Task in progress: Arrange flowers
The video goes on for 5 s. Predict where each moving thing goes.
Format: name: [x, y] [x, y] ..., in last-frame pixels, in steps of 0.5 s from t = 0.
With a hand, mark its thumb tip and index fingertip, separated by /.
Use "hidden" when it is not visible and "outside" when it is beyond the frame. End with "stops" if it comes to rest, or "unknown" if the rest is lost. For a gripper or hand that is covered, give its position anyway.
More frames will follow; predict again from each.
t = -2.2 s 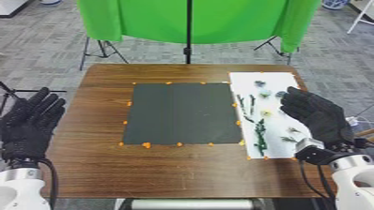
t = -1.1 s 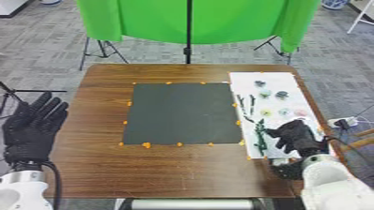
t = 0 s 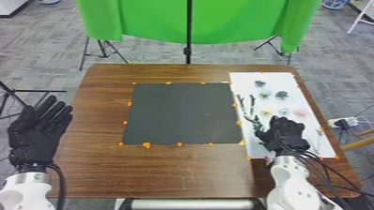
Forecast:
leafy green sprig: [261, 132] [260, 132] [259, 133] [245, 128] [207, 126] [169, 125] [152, 132] stops
left hand: [28, 107]/[53, 97] [18, 115]/[44, 103] [12, 119]/[39, 108] [11, 122]/[40, 111] [22, 118]/[49, 108] [32, 114]/[58, 105] [34, 114]/[59, 104] [34, 115]/[59, 106] [35, 116]/[61, 107] [39, 116]/[63, 107] [41, 116]/[66, 107]
right hand: [256, 134]/[271, 124] [255, 137]/[259, 126] [254, 134]/[258, 127] [239, 118]/[247, 118] [202, 119]/[209, 117] [165, 119]/[171, 116] [155, 125]/[159, 120] [151, 131]/[155, 123] [146, 138]/[149, 127] [144, 139]/[147, 127] [140, 140]/[145, 128]

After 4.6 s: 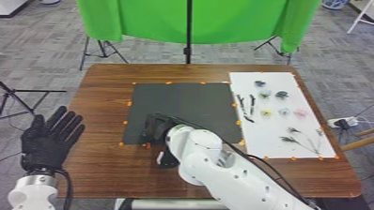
thin branching stem with buds: [303, 140] [303, 140] [303, 140] [303, 140] [303, 140] [303, 140] [303, 135] [266, 116] [209, 113] [186, 124] [181, 127]
left hand: [39, 116]/[64, 107] [41, 116]/[66, 107] [43, 116]/[67, 107] [36, 116]/[60, 106] [33, 114]/[58, 104] [32, 115]/[57, 104] [31, 116]/[56, 105] [30, 119]/[56, 107] [34, 117]/[60, 107] [46, 112]/[70, 102] [51, 110]/[74, 101]
right hand: [144, 139]/[147, 127] [139, 140]/[145, 128] [141, 138]/[144, 123] [181, 106]/[185, 97] [290, 112]/[300, 107] [307, 136]/[322, 130] [309, 138]/[320, 133] [272, 119]/[281, 118] [217, 114]/[224, 112] [191, 121]/[197, 116] [183, 125]/[189, 120]

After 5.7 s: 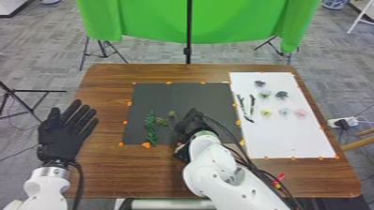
dark green forked sprig: [247, 108] [247, 108] [247, 108] hidden [247, 108] [247, 108] [247, 108] [244, 108] [230, 112] [213, 127] [208, 129]
left hand: [56, 109]/[78, 100] [52, 111]/[75, 103] [50, 113]/[73, 105] [46, 115]/[69, 106] [43, 119]/[66, 110] [45, 122]/[68, 113] stops
right hand: [176, 128]/[183, 123] [174, 128]/[183, 122] [173, 128]/[183, 121] [206, 105]/[219, 99] [237, 98]/[249, 95] [239, 103]/[247, 98] [242, 106]/[247, 100] [239, 106]/[245, 100] [226, 108]/[232, 103] [213, 119]/[222, 117] [212, 121]/[222, 118]

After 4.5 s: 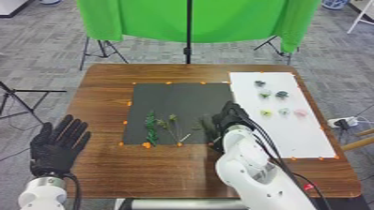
yellow flower: [266, 113] [266, 113] [266, 113] [266, 113] [266, 113] [266, 113] [266, 113] [261, 117] [198, 103] hidden hidden
left hand: [47, 124]/[70, 116] [45, 124]/[68, 116] [42, 126]/[64, 117] [42, 126]/[64, 118] [42, 126]/[64, 118] [43, 126]/[65, 118] [45, 125]/[67, 117] [46, 125]/[68, 117] [47, 125]/[70, 117] [53, 121]/[75, 113] [55, 119]/[77, 111]
right hand: [213, 120]/[221, 118] [212, 121]/[222, 119] [211, 130]/[223, 124] [214, 126]/[227, 120] [219, 120]/[232, 114] [231, 116]/[243, 110] [253, 118]/[260, 111] [259, 115]/[264, 112] [199, 103]/[202, 97] [147, 114]/[145, 104] [138, 122]/[135, 110]

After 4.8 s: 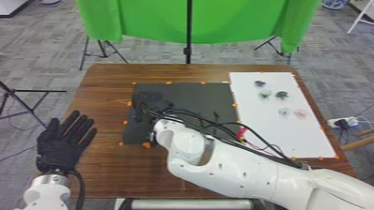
pale blue flower: [284, 112] [284, 112] hidden hidden hidden [274, 111] [211, 104] [148, 96] [152, 105] [150, 109] [148, 110]
left hand: [55, 119]/[77, 111] [56, 119]/[77, 111] [51, 123]/[73, 115] [47, 127]/[69, 118] [47, 127]/[69, 118] [48, 126]/[70, 118] [52, 125]/[74, 117] [57, 124]/[78, 116] [58, 121]/[79, 114] [58, 121]/[79, 114] [56, 123]/[77, 116]
right hand: [138, 120]/[134, 108] [139, 126]/[136, 113] [202, 109]/[204, 99] [264, 97]/[271, 90] [280, 104]/[287, 99] [273, 108]/[277, 105] [213, 103]/[212, 97] [153, 99]/[147, 89] [155, 104]/[150, 95] [153, 106]/[147, 92] [170, 91]/[167, 75]

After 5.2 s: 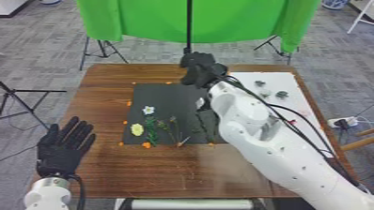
pink flower: [303, 114] hidden hidden [245, 100] [202, 104] [168, 116] [167, 123] stops
whitish flower with green base: [265, 94] [265, 94] [265, 94] hidden [265, 94] [265, 94] [265, 94] [265, 94] [265, 94] hidden [202, 104]
right hand: [182, 81]/[182, 64] [276, 99]/[281, 82] [295, 111]/[298, 101] [269, 108]/[268, 101] [203, 105]/[200, 97] [169, 116]/[164, 106] [169, 121]/[162, 110] [181, 105]/[176, 92] [257, 89]/[261, 81] [260, 98]/[261, 90] [222, 104]/[221, 95]

